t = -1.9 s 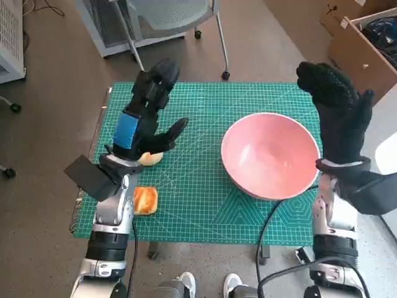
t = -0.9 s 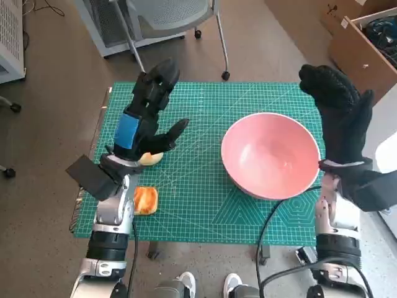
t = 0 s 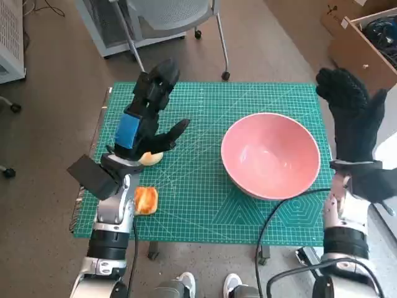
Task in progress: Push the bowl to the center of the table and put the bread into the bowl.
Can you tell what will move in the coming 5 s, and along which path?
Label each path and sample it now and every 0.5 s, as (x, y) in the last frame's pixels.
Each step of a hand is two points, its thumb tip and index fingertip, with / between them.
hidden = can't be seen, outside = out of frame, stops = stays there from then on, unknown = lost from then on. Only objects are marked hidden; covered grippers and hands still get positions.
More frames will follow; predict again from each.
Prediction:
pink bowl: (270, 156) (270, 156) (270, 156) (269, 156) (261, 154) (246, 151) (231, 152) (219, 153) stops
left robot hand: (189, 120)/(176, 66) (189, 120)/(176, 67) (189, 120)/(175, 66) (187, 119)/(173, 65) (185, 120)/(170, 65) (182, 121)/(168, 68) (179, 125)/(164, 72) (174, 126)/(159, 75) (171, 127)/(155, 76) (168, 127)/(150, 74) (153, 141)/(139, 82)
right robot hand: (384, 91)/(339, 70) (375, 100)/(342, 86) (362, 112)/(332, 107) (346, 117)/(318, 114) (331, 112)/(303, 111) (317, 101)/(289, 100) (301, 92)/(273, 92) (286, 88)/(259, 89) (293, 85)/(265, 85) (325, 79)/(290, 67) (344, 80)/(303, 61)

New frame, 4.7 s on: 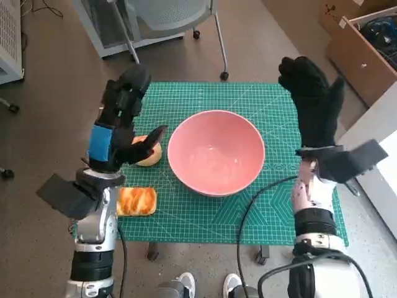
long striped bread loaf: (131, 201) (131, 201) (131, 201) (131, 201) (131, 201) (133, 199) (136, 199) (138, 188) (156, 143) (194, 125) (214, 142)
left robot hand: (166, 127)/(147, 73) (144, 151)/(133, 88) (120, 189)/(127, 130) (118, 215)/(135, 163) (123, 227)/(143, 179) (131, 219)/(150, 177) (135, 215)/(155, 182) (136, 202)/(158, 172) (153, 161)/(178, 122) (190, 143)/(217, 107) (204, 150)/(235, 115)
right robot hand: (341, 78)/(301, 58) (346, 81)/(303, 63) (340, 81)/(299, 64) (332, 80)/(293, 65) (329, 76)/(290, 62) (328, 76)/(287, 63) (330, 76)/(290, 62) (333, 77)/(292, 62) (331, 79)/(292, 64) (334, 81)/(294, 66) (346, 87)/(305, 70)

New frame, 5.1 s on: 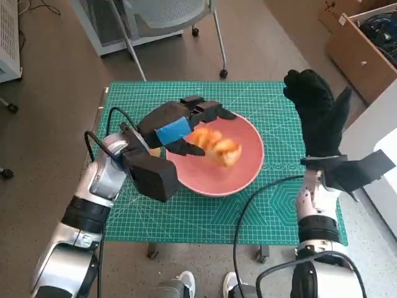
long striped bread loaf: (215, 147) (218, 158) stops
round bread bun: (146, 150) (146, 150) (146, 150) (146, 150) (146, 150) (148, 150) (150, 151) (156, 113) (169, 88) (207, 116) (226, 138)
left robot hand: (204, 153)/(236, 117) (195, 142)/(221, 91) (163, 124)/(178, 60) (137, 129)/(145, 70) (141, 157)/(151, 106) (144, 160)/(157, 119) (148, 163)/(163, 132) (157, 132)/(174, 93) (170, 112)/(190, 67) (203, 135)/(229, 98) (222, 157)/(248, 125)

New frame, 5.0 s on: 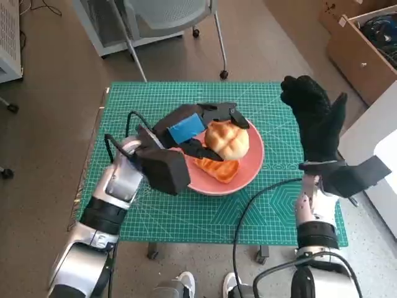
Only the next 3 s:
left robot hand: (223, 159)/(249, 127) (220, 147)/(240, 98) (202, 121)/(210, 49) (166, 99)/(164, 23) (149, 87)/(145, 19) (154, 91)/(150, 27) (159, 92)/(154, 31)
right robot hand: (344, 94)/(305, 76) (351, 92)/(308, 72) (364, 88)/(316, 61) (378, 78)/(325, 48) (385, 72)/(329, 41) (385, 70)/(327, 40) (389, 64)/(329, 35)

